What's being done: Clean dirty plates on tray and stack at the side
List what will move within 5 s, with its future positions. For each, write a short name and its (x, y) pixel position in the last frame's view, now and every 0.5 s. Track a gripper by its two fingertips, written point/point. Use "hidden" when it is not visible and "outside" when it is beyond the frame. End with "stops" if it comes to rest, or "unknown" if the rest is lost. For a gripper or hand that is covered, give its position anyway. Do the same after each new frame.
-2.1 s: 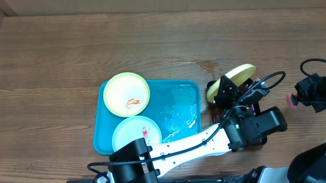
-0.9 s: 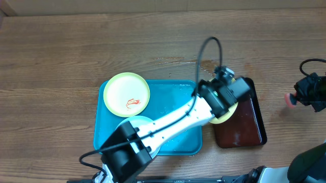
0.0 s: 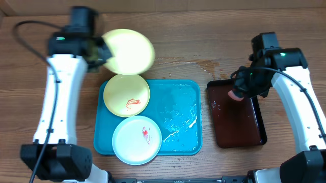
yellow plate: (128, 52) (85, 79) (80, 85) (75, 91) (71, 96) stops
pink sponge with dark pad: (236, 95) (236, 99) (237, 100) (237, 101) (237, 103) (236, 114) (229, 122) (225, 126) (227, 118) stops
robot's left gripper: (101, 59)/(101, 59) (68, 94)/(68, 94) (52, 116)/(52, 116) (58, 112)/(58, 112) (57, 124)/(65, 107) (62, 96)/(78, 82) (92, 93)/(113, 84) (102, 93)/(114, 88) (105, 96)/(117, 91) (101, 99)/(113, 94) (101, 101)/(112, 96)
robot's right gripper: (239, 91)/(239, 91) (239, 95)/(239, 95) (239, 97)/(239, 97) (239, 97)/(239, 97) (239, 97)/(239, 97) (242, 100)/(242, 100) (229, 122)/(229, 122) (227, 124)/(227, 124) (230, 109)/(230, 109) (231, 112)/(231, 112) (232, 116)/(232, 116)

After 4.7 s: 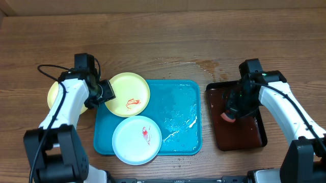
yellow plate: (126, 95) (127, 90) (131, 86) (148, 86) (149, 87) (155, 93) (160, 96) (162, 98) (164, 101) (166, 103) (167, 102)
pink sponge with dark pad: (229, 116) (229, 118) (229, 119) (231, 115) (230, 125) (230, 124) (234, 112) (214, 114) (195, 116) (175, 117) (172, 115)
robot's left gripper: (100, 102)/(112, 96) (106, 98)/(109, 97) (109, 96)/(109, 95) (126, 89)/(126, 89) (127, 89)/(127, 89) (133, 94)/(133, 94) (138, 96)/(138, 96) (139, 98)/(139, 98) (144, 99)/(144, 99) (145, 101)/(145, 101) (146, 101)/(146, 101)
robot's right gripper: (231, 114)/(231, 114) (232, 117)/(232, 117) (232, 116)/(232, 116) (234, 113)/(234, 113) (233, 123)/(233, 123) (233, 124)/(233, 124) (237, 110)/(237, 110) (185, 97)/(185, 97) (169, 100)/(169, 100) (177, 117)/(177, 117) (171, 109)/(171, 109)

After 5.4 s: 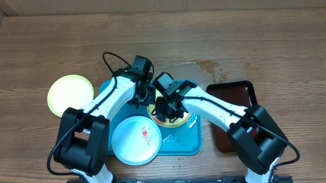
yellow plate: (170, 105) (172, 102) (173, 101) (174, 104) (175, 108) (175, 108) (175, 106) (176, 104) (177, 98) (182, 92) (193, 84)
pink sponge with dark pad: (159, 118) (179, 113) (180, 101) (169, 101) (169, 112) (177, 115) (183, 106) (188, 98) (212, 107) (235, 116) (253, 122)
robot's left gripper: (148, 102)/(148, 102) (150, 102)/(150, 102) (149, 102)/(149, 102) (153, 104)/(153, 104) (153, 104)/(153, 104) (153, 104)/(153, 104) (153, 103)/(153, 103) (153, 102)/(153, 102) (154, 101)/(154, 101) (158, 79)/(159, 79) (171, 76)/(172, 76)
robot's right gripper: (162, 117)/(162, 117) (184, 112)/(184, 112) (183, 97)/(183, 97) (167, 99)/(167, 99) (171, 115)/(171, 115) (189, 116)/(189, 116) (190, 102)/(190, 102) (190, 98)/(190, 98) (217, 108)/(217, 108) (238, 112)/(238, 112) (257, 121)/(258, 121)

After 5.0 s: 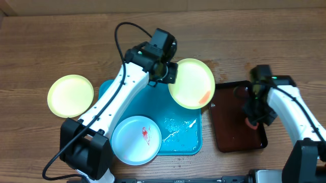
yellow plate: (192, 84) (210, 91) (215, 95) (221, 99) (225, 93) (231, 93) (231, 86) (232, 74) (229, 74) (225, 78) (206, 72)
pink sponge with dark pad: (252, 123) (261, 112) (277, 82) (281, 78) (282, 76) (298, 75) (320, 72) (322, 68) (322, 68) (322, 68) (308, 66)
robot's left gripper: (170, 76)/(170, 76) (191, 83)/(191, 83) (195, 82)/(195, 83) (209, 86)/(209, 86) (208, 79)/(208, 79) (224, 83)/(224, 83) (225, 78)/(225, 78) (230, 63)/(230, 63) (230, 62)/(230, 62) (223, 70)/(223, 70) (198, 65)/(198, 65)
robot's right gripper: (256, 121)/(256, 121) (263, 111)/(263, 111) (284, 78)/(284, 78) (288, 76)/(288, 76) (288, 74)/(288, 74) (306, 73)/(306, 73) outside outside outside outside (325, 67)/(325, 67)

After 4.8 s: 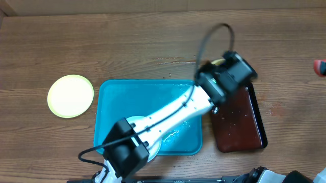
yellow plate: (216, 81) (185, 54) (107, 51) (92, 70) (78, 88) (72, 95) stops
pink sponge with dark pad: (320, 68) (284, 63) (239, 74) (239, 82) (239, 89) (240, 91) (241, 90) (241, 102) (238, 112) stops
robot's left gripper: (206, 69)/(206, 69) (158, 44)/(159, 44) (80, 57)/(80, 57) (51, 102)/(51, 102) (54, 111)/(54, 111) (56, 116)/(59, 109) (55, 108)/(62, 95) (113, 96)/(127, 93) (117, 125)/(130, 122) (115, 157)/(129, 150) (117, 169)/(128, 161)
robot's right gripper: outside (281, 66)/(281, 66) (243, 74)/(244, 74) (242, 86)/(242, 86) (242, 88)/(242, 88) (242, 89)/(242, 89) (242, 87)/(242, 87) (246, 95)/(246, 95) (240, 110)/(240, 110) stops

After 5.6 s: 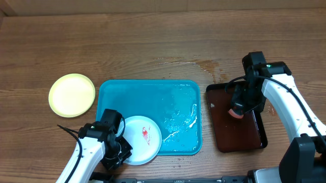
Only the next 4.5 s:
light blue plate: (137, 140) (147, 133) (147, 117) (150, 115) (153, 114) (155, 114) (157, 115) stops
pink sponge with dark pad: (236, 112) (236, 113) (236, 110) (230, 119) (225, 123) (229, 109) (224, 103) (214, 103) (175, 114) (164, 120)
robot's left gripper: (122, 163)/(127, 158) (128, 149)/(128, 149) (124, 125)/(124, 125) (128, 120)/(128, 120) (131, 116)/(131, 116) (133, 117)/(133, 117) (135, 117)/(135, 117) stops
robot's right gripper: (239, 110)/(239, 110) (239, 110)/(239, 110) (238, 107)/(238, 107) (229, 117)/(229, 117) (226, 123)/(226, 123) (230, 119)/(230, 119) (232, 105)/(232, 105) (215, 108)/(215, 108) (176, 119)/(176, 119) (170, 127)/(170, 127)

